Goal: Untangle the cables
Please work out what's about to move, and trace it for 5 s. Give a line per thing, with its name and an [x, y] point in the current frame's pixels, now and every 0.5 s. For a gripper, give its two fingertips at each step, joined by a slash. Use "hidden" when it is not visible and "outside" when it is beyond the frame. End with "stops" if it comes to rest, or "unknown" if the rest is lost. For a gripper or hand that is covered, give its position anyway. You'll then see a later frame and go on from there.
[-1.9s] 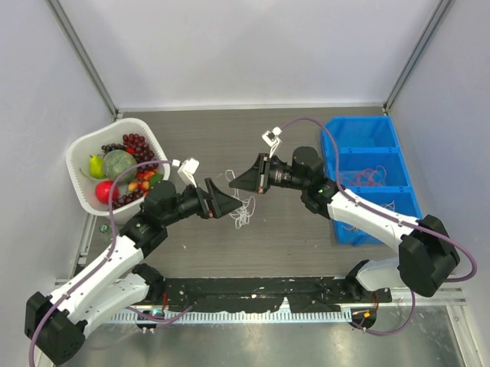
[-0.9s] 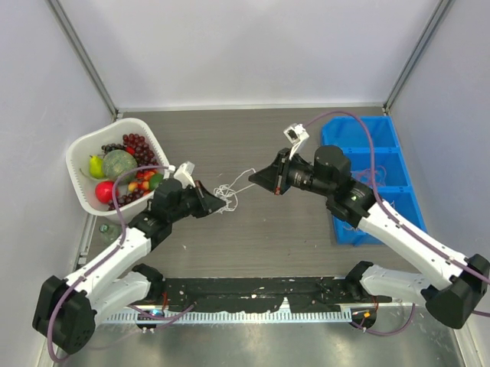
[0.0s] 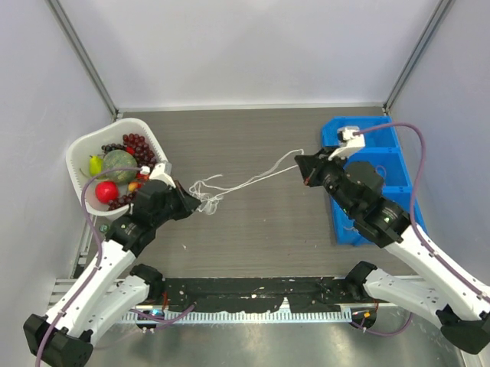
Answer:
white cable: [205, 200] [213, 202] [223, 221] [226, 224] [229, 225] [229, 212] [238, 215] [243, 217] [254, 198] [305, 151] [337, 137]
white cable: [247, 179] [263, 183] [322, 187] [300, 198] [279, 210] [279, 216] stops
white cable: [211, 196] [222, 201] [317, 226] [307, 227] [297, 227] [297, 226] [300, 233] stops
robot's left gripper: [198, 201]/[198, 201] [199, 201]/[200, 201] [185, 218]/[202, 210] [212, 221]/[231, 216] [216, 225]/[229, 222] [224, 210]/[224, 210] [234, 210]/[234, 210] [238, 209]/[239, 209] [222, 203]/[235, 207] [203, 204]/[221, 207] [190, 211]/[208, 216]
robot's right gripper: [299, 155]/[299, 155] [320, 164]/[320, 164] [316, 150]/[316, 150] [293, 154]/[293, 154] [292, 183]/[293, 183] [280, 200]/[295, 197] [250, 203]/[258, 193] [236, 223]/[238, 219] [244, 204]/[244, 204] [308, 127]/[308, 127] [342, 114]/[350, 119]

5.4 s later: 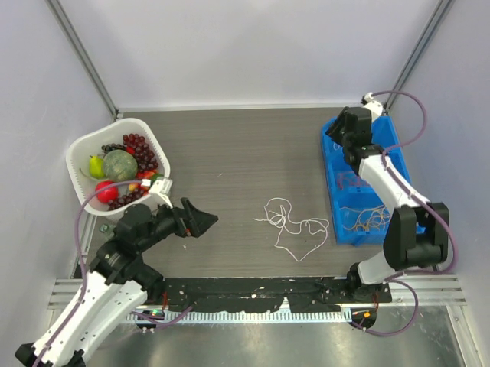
white cable: [280, 216] [280, 216] [274, 211] [269, 207] [250, 199] [221, 192] [216, 195] [209, 194] [201, 188] [209, 174] [221, 174]
white cable: [302, 236] [302, 236] [297, 236] [293, 235] [287, 231] [281, 225] [281, 224] [278, 226] [277, 225] [273, 222] [266, 216]
robot's left gripper: [199, 214]/[217, 216] [241, 224]/[252, 223] [264, 213]/[271, 211] [262, 207]/[262, 206] [219, 176]/[220, 176] [169, 165]/[170, 165] [160, 169]/[161, 169] [151, 171]/[152, 171] [135, 174]/[136, 174] [160, 179]/[161, 179] [181, 189]/[182, 189]
robot's right gripper: [329, 127]/[339, 132] [287, 207]/[294, 208] [291, 218]/[296, 219] [288, 223]/[292, 223] [282, 218]/[285, 218] [270, 214]/[276, 214] [256, 204]/[263, 200] [233, 221]/[239, 212] [235, 205]/[235, 205] [245, 139]/[245, 139] [214, 145]/[215, 145]

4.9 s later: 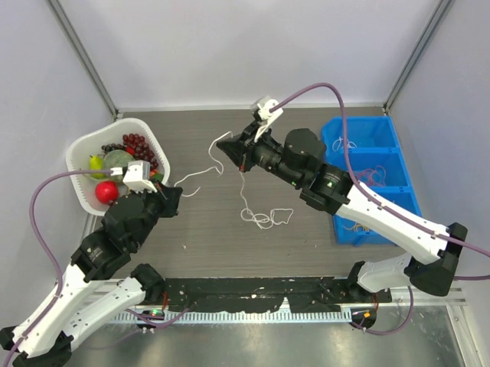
white cable: [219, 172] [225, 177] [237, 179] [230, 183] [229, 192] [222, 204] [221, 188] [219, 186] [216, 179] [213, 173] [206, 169]
white cable: [267, 217] [262, 212] [258, 213] [254, 216] [251, 220] [248, 223] [246, 223] [243, 222] [235, 220] [232, 222] [231, 224]
robot's left gripper: [181, 187]/[181, 187] [182, 193]/[203, 193] [203, 174]/[225, 187] [229, 169]/[241, 179] [226, 178]/[227, 179] [219, 185]/[219, 185] [212, 173]/[213, 173] [212, 174]/[213, 174] [207, 160]/[208, 160] [207, 157]/[207, 158] [202, 151]/[202, 151]
robot's right gripper: [218, 143]/[219, 142] [212, 140]/[212, 140] [204, 146]/[204, 146] [201, 152]/[201, 151] [233, 178]/[246, 169] [229, 210]/[239, 201] [241, 200]/[251, 189] [242, 204]/[254, 193] [237, 226]/[247, 217] [225, 215]/[231, 209] [228, 213]/[233, 210]

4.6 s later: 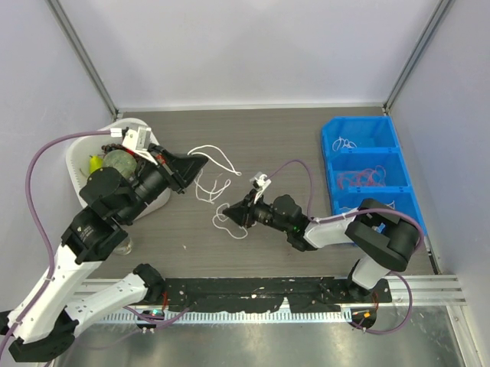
white cable: [212, 171] [203, 168] [217, 178] [226, 185] [232, 185] [284, 165] [343, 141] [338, 142] stops
robot's left gripper: [206, 155]/[207, 156] [198, 147]/[199, 148] [212, 165]/[213, 164] [220, 172]/[221, 172] [221, 172]/[229, 169] [186, 180]/[209, 176] [188, 189]/[210, 185] [196, 196]/[217, 193] [211, 200]/[232, 198] stops
robot's right gripper: [223, 211]/[225, 209] [239, 214]/[249, 208] [222, 208]/[231, 198] [215, 204]/[225, 194] [220, 200]/[220, 199] [278, 145]/[278, 145] [342, 116]/[343, 116] [345, 115]/[353, 122] [337, 146]/[343, 151] [337, 149]/[343, 154] [338, 151]/[343, 157]

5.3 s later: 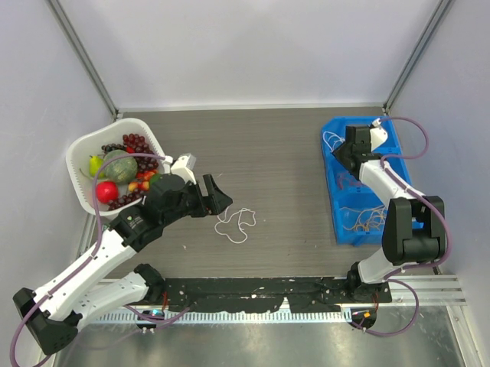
white cable: [234, 222] [234, 222] [234, 222] [234, 222] [234, 222] [234, 222] [237, 220] [242, 198] [251, 190] [260, 182] [245, 176]
robot's left gripper: [211, 201]/[231, 199] [211, 201]/[231, 199] [211, 201]/[231, 199] [211, 211]/[230, 210] [214, 222]/[229, 221] [220, 213]/[227, 212] [213, 216]/[232, 215] [224, 210]/[241, 210] [229, 197]/[243, 201] [228, 190]/[244, 201] [255, 184]/[260, 190]
robot's right gripper: [339, 153]/[345, 159] [341, 153]/[341, 153] [351, 127]/[355, 132] [304, 145]/[314, 150] [256, 218]/[264, 217] [251, 220]/[259, 219] [253, 212]/[254, 212] [252, 184]/[252, 184] [256, 179]/[256, 179] [259, 155]/[259, 155] [253, 154]/[253, 154]

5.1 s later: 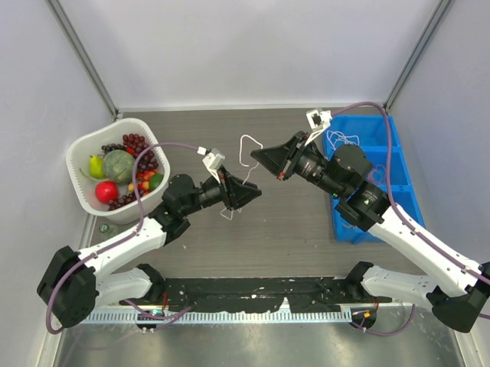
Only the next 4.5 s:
white cable: [243, 176] [262, 163] [278, 146] [317, 106] [370, 98] [379, 101] [357, 134] [351, 136] [348, 138] [348, 138]
robot's left gripper: [257, 186]/[260, 190] [254, 203]/[255, 204] [250, 200]/[255, 203] [229, 197]/[242, 204] [221, 203]/[235, 210] [223, 205]/[238, 212] [223, 205]/[238, 212] [220, 208]/[235, 214] [220, 208]/[235, 214] [212, 203]/[227, 211]
robot's right gripper: [253, 152]/[253, 152] [266, 131]/[266, 131] [284, 114]/[284, 114] [341, 66]/[341, 66] [397, 62]/[397, 62] [403, 62]/[403, 62] [378, 128]/[378, 128] [374, 123]/[384, 131] [336, 125]/[350, 132] [303, 160]/[319, 160]

